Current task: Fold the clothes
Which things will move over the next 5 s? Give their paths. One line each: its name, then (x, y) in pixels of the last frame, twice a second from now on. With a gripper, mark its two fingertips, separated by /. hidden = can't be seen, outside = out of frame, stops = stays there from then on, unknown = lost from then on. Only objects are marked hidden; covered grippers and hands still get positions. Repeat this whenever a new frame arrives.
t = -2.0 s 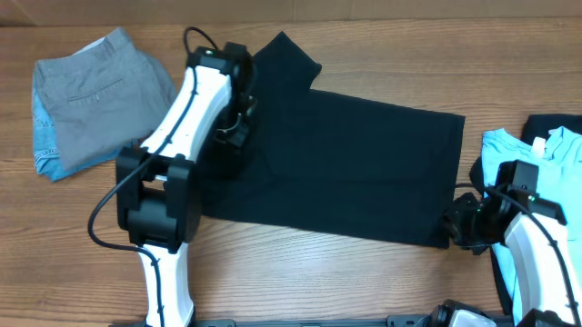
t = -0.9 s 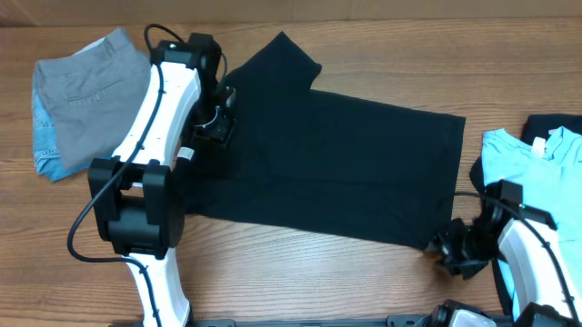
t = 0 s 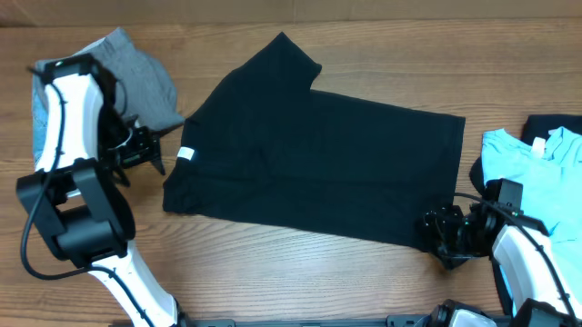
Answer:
black T-shirt: (316, 158) (316, 158) (317, 160) (295, 186) stops
robot's left gripper: (131, 186)/(164, 173) (154, 212)/(183, 196) (178, 205)/(178, 205) (135, 250)/(154, 236) (133, 199)/(173, 179) (216, 90)/(255, 101) (228, 74)/(261, 82) (240, 85)/(246, 86) (237, 77)/(237, 77) (233, 85)/(233, 85) (228, 81)/(228, 81)
robot's right gripper: (416, 222)/(430, 249) (418, 234)/(420, 240) (416, 240)/(419, 246) (417, 254)/(424, 267) (442, 176)/(462, 201) (444, 151)/(465, 175) (444, 151)/(465, 175) (448, 149)/(469, 172) (449, 137)/(466, 155) (431, 137)/(445, 150) (438, 143)/(439, 144)

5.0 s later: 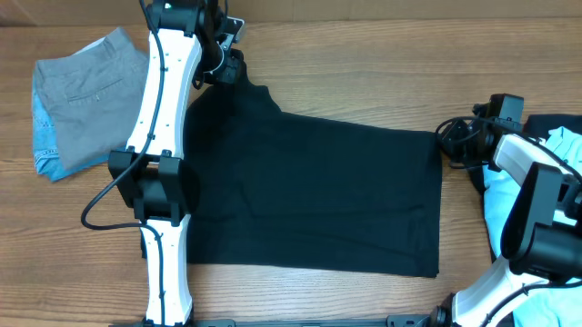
black T-shirt: (294, 185) (294, 188) (294, 197) (293, 214) (291, 221) stops
robot's left gripper: (228, 81)/(228, 81) (218, 98)/(218, 98) (208, 110)/(208, 110) (206, 157)/(206, 157) (203, 192)/(203, 192) (196, 212)/(204, 213) (192, 212)/(208, 214) (192, 210)/(204, 212) (153, 181)/(187, 180) (176, 217)/(205, 213) (194, 218)/(197, 218)
robot's right gripper: (438, 143)/(439, 144) (448, 136)/(448, 136) (445, 163)/(445, 164) (447, 187)/(447, 187) (452, 214)/(452, 214) (450, 229)/(450, 229) (437, 230)/(456, 249) (435, 212)/(451, 227) (434, 191)/(459, 212) (430, 198)/(453, 223) (430, 196)/(453, 222)

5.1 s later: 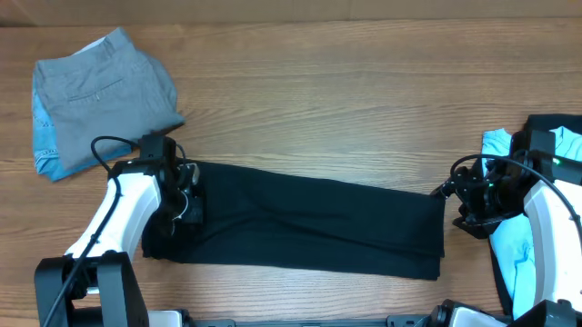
black T-shirt: (291, 223) (284, 222) (277, 222) (275, 222) (275, 222) (275, 222) (273, 223) (291, 213) (307, 207) stops
robot's left gripper: (194, 223)/(194, 223) (180, 209)/(180, 209) (174, 216)/(174, 216) (172, 218)/(172, 218) (149, 223)/(189, 214) (147, 188)/(192, 177) (146, 180)/(191, 169) stops
robot's right gripper: (431, 197)/(454, 222) (427, 208)/(452, 240) (423, 232)/(436, 251) (424, 235)/(424, 235) (419, 228)/(438, 257) (410, 225)/(425, 246) (404, 235)/(412, 246) (432, 201)/(432, 202) (442, 169)/(470, 191) (439, 182)/(461, 198) (430, 187)/(438, 192)

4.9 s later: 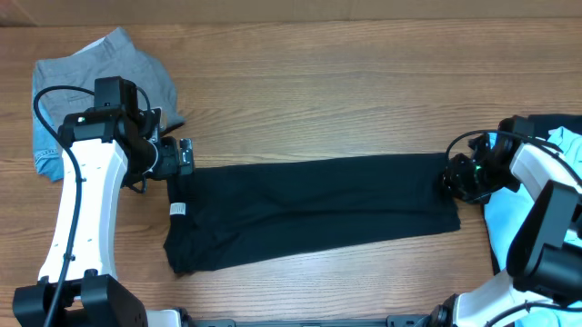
black T-shirt: (307, 207) (308, 209) (297, 207) (289, 207) (282, 209) (280, 209) (280, 209) (281, 209) (286, 212) (264, 201) (258, 176)
robot's left gripper: (146, 176)/(191, 166) (146, 176)/(191, 166) (141, 167)/(187, 158) (135, 157)/(183, 147) (135, 157)/(183, 148) (139, 163)/(187, 154) (178, 212)/(215, 199) (198, 207)/(228, 199) (228, 219)/(229, 219) (201, 188)/(201, 188) (251, 151)/(261, 152)
robot's right gripper: (433, 185)/(446, 193) (439, 189)/(440, 190) (411, 168)/(412, 169) (322, 188)/(322, 188) (304, 189)/(319, 193) (321, 200)/(327, 201) (319, 206)/(326, 207) (318, 207)/(326, 209) (319, 207)/(325, 208) (341, 204)/(345, 205) (340, 199)/(346, 200)

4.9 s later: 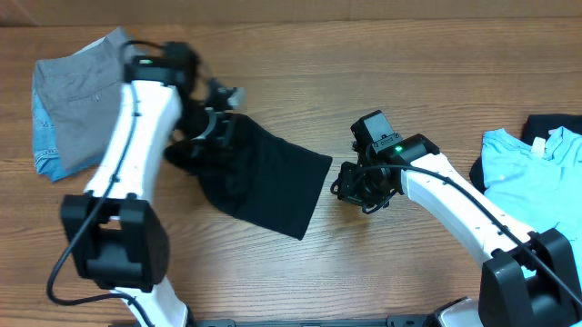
black T-shirt: (255, 174) (272, 183) (272, 182) (272, 182) (272, 182) (272, 182) (275, 187) (277, 190) stops
robot's left gripper: (237, 152)/(243, 152) (284, 166)/(299, 169) (276, 172)/(285, 173) (197, 116)/(220, 115) (230, 138)/(231, 138) (214, 136)/(224, 134) (250, 138)/(250, 138) (264, 163)/(265, 163) (283, 179)/(286, 180) (236, 149)/(259, 153) (282, 177)/(283, 177)
robot's right gripper: (340, 199)/(345, 200) (341, 200)/(346, 201) (354, 194)/(361, 197) (354, 194)/(360, 197) (353, 196)/(360, 198) stops

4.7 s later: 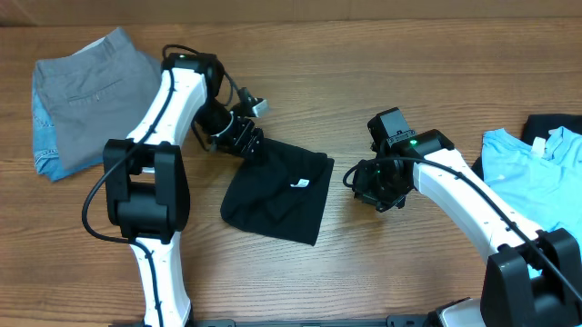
black T-shirt: (278, 191) (281, 192) (285, 193) (285, 193) (285, 193) (286, 193) (286, 193) (292, 195) stops
robot's left gripper: (252, 157)/(267, 159) (292, 188)/(292, 188) (294, 207)/(300, 210) (246, 171)/(275, 184) (207, 158)/(253, 173) (201, 163)/(245, 177) (218, 154)/(255, 164) (242, 153)/(274, 160) (259, 166)/(259, 166) (249, 165)/(265, 168) (248, 152)/(266, 153)
robot's right gripper: (357, 199)/(364, 201) (357, 198)/(364, 201) (359, 198)/(366, 200) (338, 180)/(348, 183) (283, 208)/(286, 208) (323, 228)/(326, 229) (321, 209)/(324, 210) (338, 220)/(348, 222) (319, 175)/(338, 176) (325, 159)/(325, 159) (316, 166)/(326, 166)

